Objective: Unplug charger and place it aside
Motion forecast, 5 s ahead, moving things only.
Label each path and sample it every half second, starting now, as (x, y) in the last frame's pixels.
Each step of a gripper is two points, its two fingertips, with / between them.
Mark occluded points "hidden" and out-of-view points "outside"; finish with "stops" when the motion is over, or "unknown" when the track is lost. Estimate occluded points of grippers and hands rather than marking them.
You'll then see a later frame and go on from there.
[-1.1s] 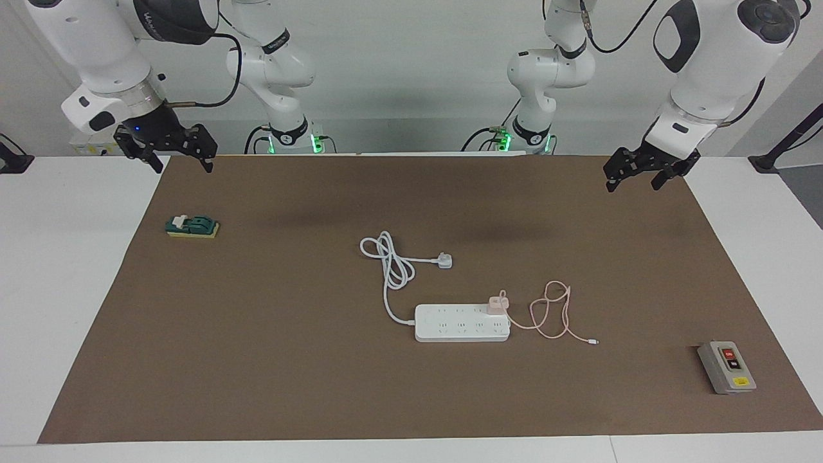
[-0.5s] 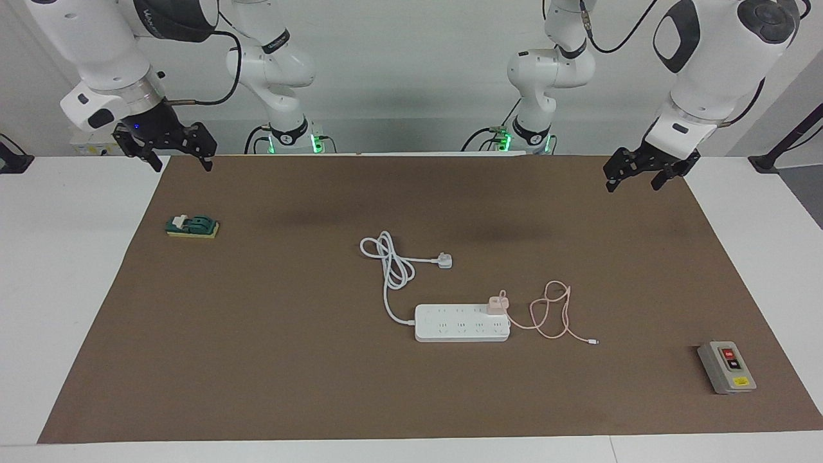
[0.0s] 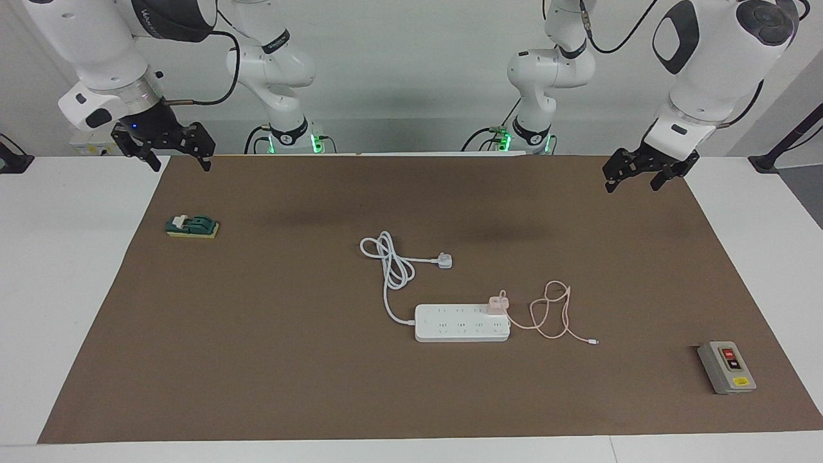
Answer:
robot's left gripper: (612, 189)/(654, 186) (612, 188)/(654, 185) (598, 192)/(634, 181) (583, 235)/(603, 210) (571, 285)/(568, 249) (523, 321)/(517, 285) (511, 327)/(507, 292) (503, 323)/(500, 290) (499, 319)/(498, 294) (499, 319)/(497, 295) (499, 316)/(497, 301)
robot's right gripper: (160, 168)/(206, 167) (166, 167)/(212, 169) (218, 173)/(258, 181) (318, 212)/(341, 234) (382, 241)/(393, 272) (418, 273)/(423, 306) (429, 291)/(433, 325) (430, 298)/(435, 332) (427, 305)/(432, 340) stops

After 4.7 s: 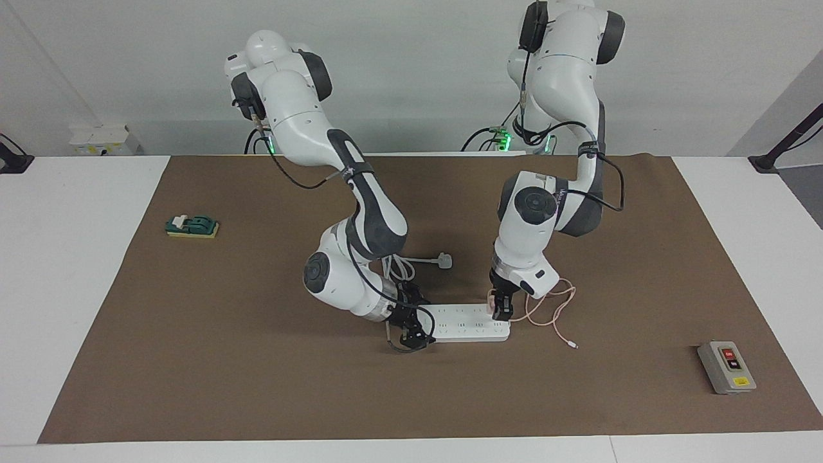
pink charger: (498, 305) (498, 302) (505, 297) (519, 289) (617, 244) (681, 228) (614, 260) (591, 246) (576, 237) stops
robot's left gripper: (499, 319)/(497, 296) (499, 315)/(498, 303) (499, 315)/(498, 303) (520, 302)/(520, 289) (629, 250)/(633, 238) (698, 226)/(704, 217) (659, 231)/(675, 213) (636, 207)/(664, 189) (626, 172)/(662, 162) (620, 175)/(657, 167) (622, 176)/(661, 171)
robot's right gripper: (428, 307)/(432, 339) (428, 307)/(432, 339) (428, 307)/(432, 339) (428, 307)/(432, 339) (427, 306)/(432, 341) (409, 297)/(412, 334) (308, 257)/(327, 287) (218, 233)/(255, 242) (175, 195)/(223, 195) (175, 176)/(222, 176) (175, 178)/(222, 178)

